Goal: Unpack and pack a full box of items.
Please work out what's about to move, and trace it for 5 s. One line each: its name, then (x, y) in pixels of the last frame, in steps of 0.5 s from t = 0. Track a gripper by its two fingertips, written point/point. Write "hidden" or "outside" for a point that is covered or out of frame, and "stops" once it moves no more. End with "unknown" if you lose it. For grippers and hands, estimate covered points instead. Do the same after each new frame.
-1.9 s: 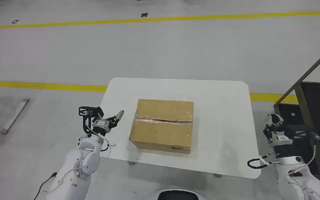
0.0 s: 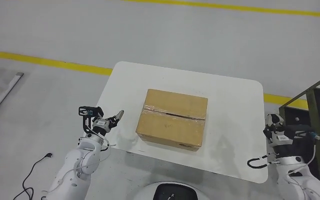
robot's right gripper: (267, 114)/(268, 114) (230, 123)/(230, 122) (221, 123)/(221, 123) (203, 118)/(210, 117) (197, 117)/(204, 116) (194, 119)/(202, 117) (196, 114)/(198, 114) (195, 116)/(199, 114) (192, 118)/(198, 115) (194, 115)/(194, 115) (185, 109)/(185, 109)

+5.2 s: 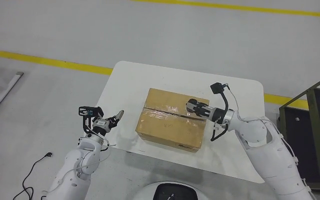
clear packing tape strip: (167, 110) (165, 109) (161, 106) (158, 104) (157, 103) stops
robot's left gripper: (99, 109)/(124, 112) (99, 109)/(124, 112) (99, 109)/(124, 112) (101, 108)/(126, 111) (117, 106)/(141, 111) (129, 110)/(152, 120) (148, 110)/(170, 125) (148, 108)/(171, 119) (151, 106)/(173, 116) (162, 107)/(163, 108) (161, 108)/(162, 108)
robot's right gripper: (185, 105)/(185, 105) (185, 103)/(185, 103) (171, 95)/(171, 95) (165, 91)/(165, 91) (164, 89)/(164, 89) (164, 90)/(165, 90) (159, 91)/(159, 91) (159, 92)/(159, 92) (159, 92)/(159, 92) (159, 93)/(160, 93) (152, 85)/(162, 86)

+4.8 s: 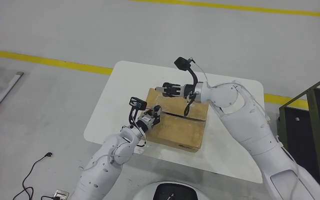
clear packing tape strip: (155, 103) (155, 105) (150, 105) (140, 101) (130, 99) (128, 100) (125, 104) (126, 105) (128, 105) stops
robot's left gripper: (161, 108)/(162, 108) (160, 108)/(161, 108) (155, 103)/(155, 103) (139, 93)/(139, 93) (119, 90)/(120, 89) (100, 98)/(119, 94) (85, 101)/(112, 101) (85, 98)/(113, 105) (90, 98)/(117, 105) (93, 100)/(120, 106) (97, 102)/(123, 110)
robot's right gripper: (155, 90)/(163, 90) (154, 76)/(163, 81) (167, 90)/(168, 91) (170, 106)/(170, 106) (169, 112)/(169, 112) (170, 111)/(170, 111) (169, 112)/(169, 112) (169, 109)/(169, 110) (156, 108)/(157, 108) (144, 103)/(144, 103) (142, 104)/(143, 104)

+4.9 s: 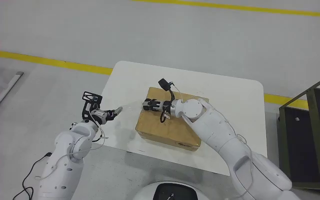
clear packing tape strip: (129, 107) (130, 111) (127, 112) (126, 109) (126, 108) (128, 111) (132, 117) (136, 123) (137, 126) stops
robot's left gripper: (97, 102)/(123, 109) (96, 103)/(121, 117) (92, 99)/(118, 114) (88, 97)/(114, 111) (88, 97)/(114, 111) (88, 97)/(114, 111) (88, 93)/(115, 107) (86, 89)/(114, 103) (105, 92)/(131, 107) stops
robot's right gripper: (142, 104)/(143, 104) (144, 104)/(144, 104) (146, 101)/(146, 101) (148, 102)/(148, 102) (142, 102)/(142, 102) (146, 107)/(146, 107) (146, 107)/(146, 107) (146, 102)/(146, 102) (164, 78)/(166, 78) (201, 80)/(201, 80) (221, 84)/(221, 84)

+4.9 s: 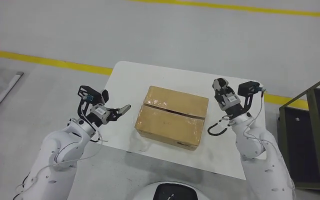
brown cardboard box: (171, 118) (171, 118) (170, 117) (168, 117) (167, 116) (167, 116) (167, 116) (168, 118) (170, 123) (172, 125) (172, 120)
robot's left gripper: (105, 92)/(131, 107) (116, 93)/(141, 112) (130, 90)/(152, 114) (130, 90)/(152, 114) (143, 90)/(158, 118) (141, 87)/(155, 113) (142, 85)/(153, 109) (152, 92)/(152, 93) (154, 98)/(155, 99) (149, 81)/(158, 98) (135, 64)/(153, 87)
robot's right gripper: (213, 80)/(213, 80) (236, 95)/(236, 95) (236, 95)/(236, 95) (236, 95)/(236, 95) (236, 95)/(236, 95) (236, 95)/(236, 95) (236, 95)/(236, 95) (236, 95)/(236, 95) (236, 95)/(236, 95) (236, 95)/(236, 95) (222, 93)/(223, 93)

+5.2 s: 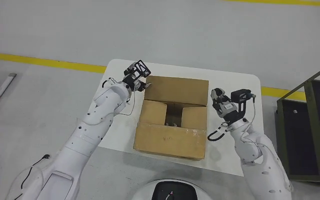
robot's left gripper: (132, 63)/(151, 85) (124, 61)/(145, 83) (134, 71)/(154, 98) (149, 96)/(159, 124) (154, 101)/(164, 128) (156, 113)/(164, 137) (159, 117)/(166, 140) (162, 127)/(164, 137) (161, 129)/(161, 129) stops
robot's right gripper: (211, 91)/(211, 91) (194, 92)/(194, 92) (214, 82)/(214, 82) (235, 98)/(235, 98) (229, 108)/(229, 108) (229, 112)/(230, 112) (228, 113)/(228, 113) (227, 112)/(227, 112) (210, 128)/(217, 121) (197, 148)/(207, 129) (188, 155)/(197, 132)

